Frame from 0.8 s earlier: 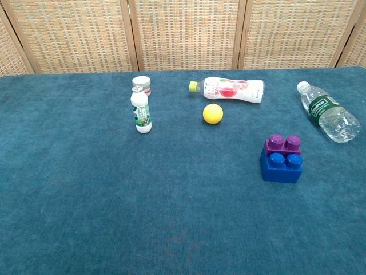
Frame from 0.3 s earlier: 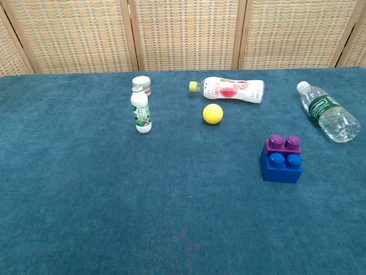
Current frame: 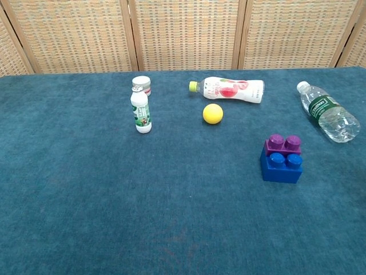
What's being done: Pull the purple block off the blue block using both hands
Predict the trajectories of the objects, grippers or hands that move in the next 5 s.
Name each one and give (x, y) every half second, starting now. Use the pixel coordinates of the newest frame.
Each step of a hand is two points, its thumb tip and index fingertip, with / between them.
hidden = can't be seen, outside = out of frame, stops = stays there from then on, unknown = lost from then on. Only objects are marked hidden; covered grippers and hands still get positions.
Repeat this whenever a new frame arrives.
purple block: (283, 147) (283, 147) (283, 147) (283, 147) (283, 148) (280, 144) (251, 110) (216, 72) (193, 50) (182, 45) (178, 44)
blue block: (281, 163) (281, 163) (281, 163) (281, 163) (281, 164) (277, 161) (243, 130) (201, 91) (172, 63) (160, 54) (154, 54)
left robot hand: outside outside outside outside outside outside outside (30, 87)/(55, 10) (79, 64)/(98, 2) (114, 63)/(128, 32) (138, 70)/(145, 37)
right robot hand: outside (297, 140)/(275, 115) (283, 144)/(269, 127) (279, 149)/(268, 135) (280, 152)/(270, 139) (276, 148)/(267, 134) (248, 113)/(240, 98) (213, 73)/(210, 57) (187, 48)/(192, 33) (176, 41)/(184, 27) (171, 40)/(179, 25)

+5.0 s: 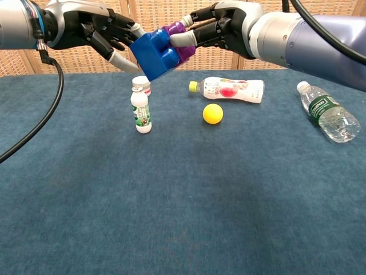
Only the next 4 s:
purple block: (178, 44) (177, 46) (177, 46) (185, 42) (210, 55) (243, 96) (246, 131) (213, 142) (203, 143)
blue block: (154, 54) (153, 56) (153, 57) (142, 57) (103, 63) (59, 84) (49, 134) (58, 179) (53, 182)
left robot hand: (138, 70)/(145, 37) (141, 68)/(151, 36) (145, 67)/(152, 36) (136, 67)/(140, 37) (94, 72)/(104, 42) (48, 95)/(67, 62) (29, 117)/(51, 84) outside outside
right robot hand: (171, 40)/(179, 25) (170, 42)/(178, 27) (171, 42)/(179, 27) (179, 38)/(188, 24) (206, 53)/(211, 37) (242, 98)/(236, 79) (279, 117)/(255, 77) (299, 100)/(262, 33) outside

